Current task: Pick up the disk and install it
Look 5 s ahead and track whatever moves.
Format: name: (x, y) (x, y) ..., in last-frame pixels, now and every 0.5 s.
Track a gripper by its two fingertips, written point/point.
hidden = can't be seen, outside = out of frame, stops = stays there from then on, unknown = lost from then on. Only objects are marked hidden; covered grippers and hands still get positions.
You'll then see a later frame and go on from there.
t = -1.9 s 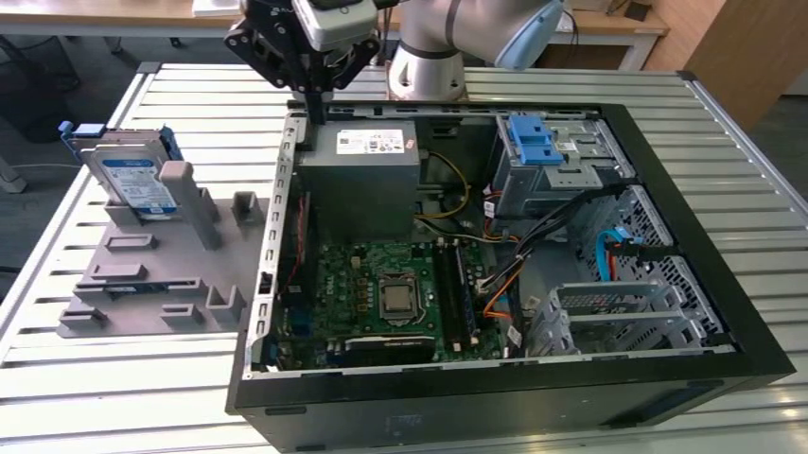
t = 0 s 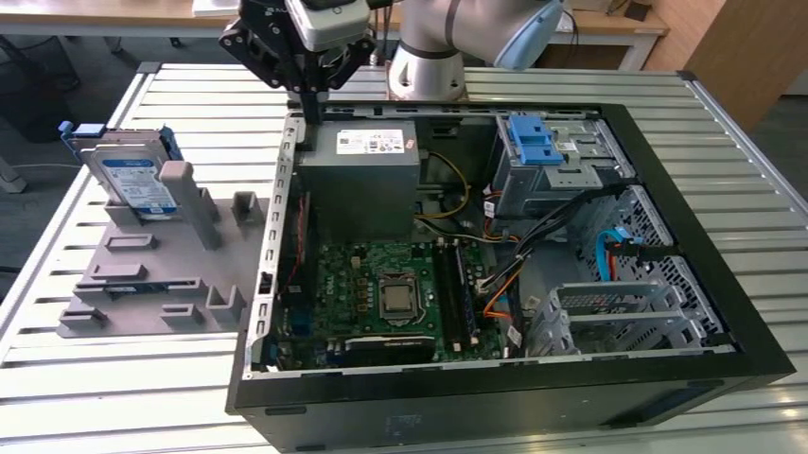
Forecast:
gripper: (316, 122)/(315, 122) (315, 122)/(314, 122) (313, 122)/(313, 122) (312, 122)/(311, 122) (311, 123)/(310, 123) (310, 123)/(309, 123) (308, 123)/(307, 123) (304, 123)/(304, 123) (299, 122)/(299, 122) (294, 122)/(294, 122) (290, 121)/(289, 121)

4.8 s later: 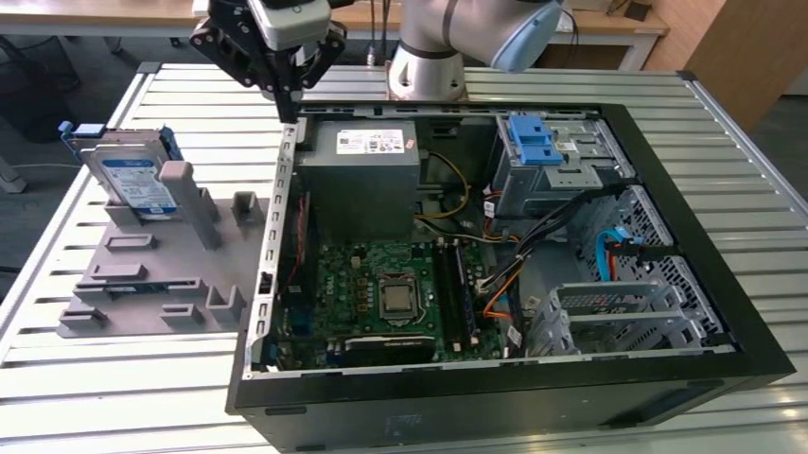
gripper: (291, 121)/(291, 121) (287, 121)/(286, 121) (285, 119)/(284, 119) (283, 119)/(283, 119) (282, 119)/(282, 119) (281, 119)/(280, 119) (279, 119)/(279, 119) (278, 120)/(277, 119) stops

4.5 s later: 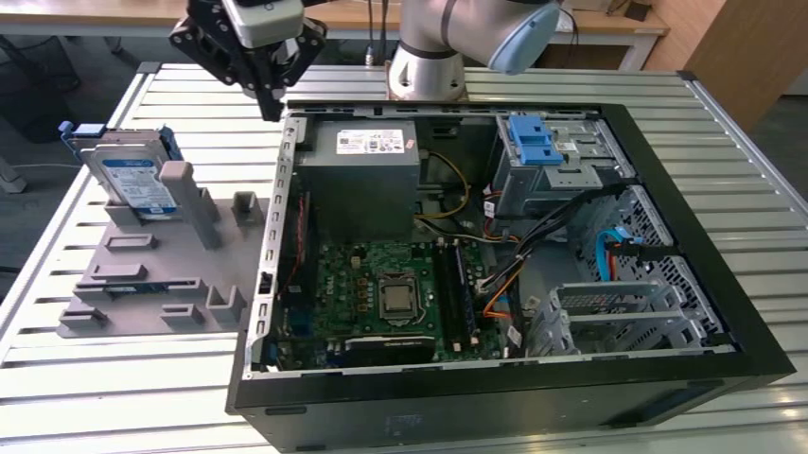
gripper: (275, 120)/(274, 120) (273, 120)/(272, 120) (271, 120)/(270, 120) (269, 120)/(268, 120) (267, 120)/(266, 120) (265, 120)/(265, 120) (262, 120)/(262, 120) (257, 120)/(256, 120) (253, 120)/(252, 120) stops

